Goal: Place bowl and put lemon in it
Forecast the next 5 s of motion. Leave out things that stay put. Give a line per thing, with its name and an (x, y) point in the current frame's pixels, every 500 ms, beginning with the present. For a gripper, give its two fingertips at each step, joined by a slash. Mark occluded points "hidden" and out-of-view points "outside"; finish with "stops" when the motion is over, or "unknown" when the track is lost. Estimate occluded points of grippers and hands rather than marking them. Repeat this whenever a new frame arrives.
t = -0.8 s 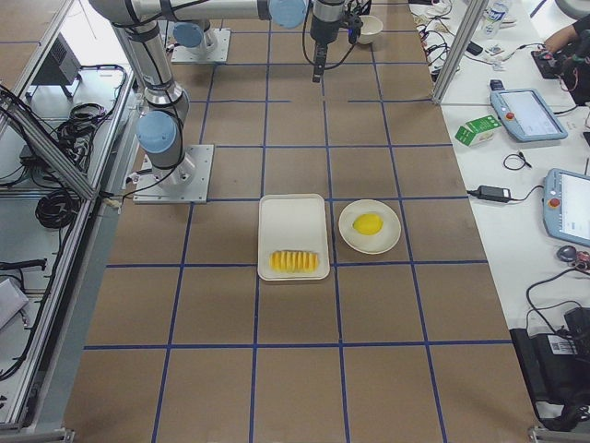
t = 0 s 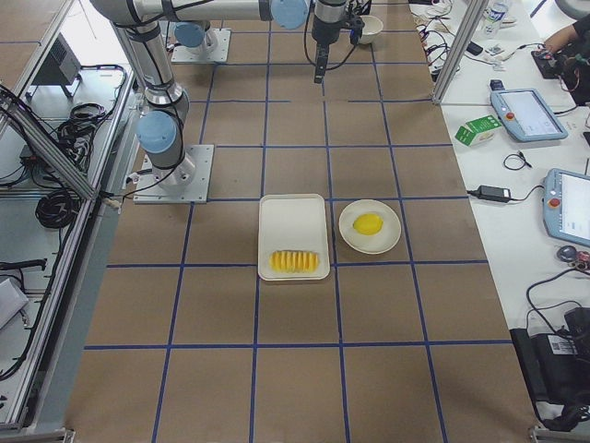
yellow lemon: (368, 224) (368, 224) (368, 224) (368, 224) (368, 224) (368, 224) (368, 224) (367, 207) (366, 183) (365, 160) (361, 135)
right gripper: (318, 83)/(319, 78) (338, 124)/(339, 117) (357, 164)/(359, 156) (372, 201)/(372, 193) (377, 222)/(377, 212) (378, 231)/(377, 219) (377, 233)/(376, 222) (375, 216)/(375, 205) (373, 192)/(373, 182) (371, 168)/(372, 158) (366, 143)/(367, 133)
left gripper: outside outside outside (367, 20)/(367, 16) (364, 29)/(365, 23) (364, 29)/(365, 24) (365, 25)/(365, 21) (355, 35)/(355, 31) (341, 51)/(341, 46) (327, 66)/(327, 61) outside

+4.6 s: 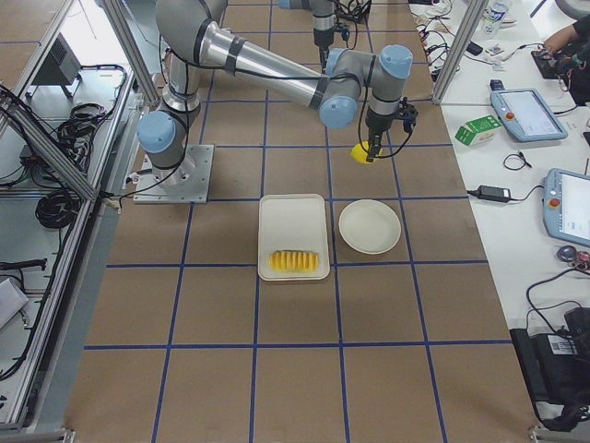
yellow lemon: (365, 153) (359, 128) (354, 104) (345, 88) (334, 79) (328, 80) (324, 87) (322, 93) stops
right gripper: (371, 162)/(372, 151) (365, 136)/(366, 127) (359, 110)/(360, 102) (350, 94)/(351, 86) (338, 85)/(339, 77) (333, 85)/(333, 77) (331, 90)/(332, 82) (330, 93)/(331, 86) (338, 91)/(339, 84) (331, 89)/(332, 82) (325, 88)/(326, 81)

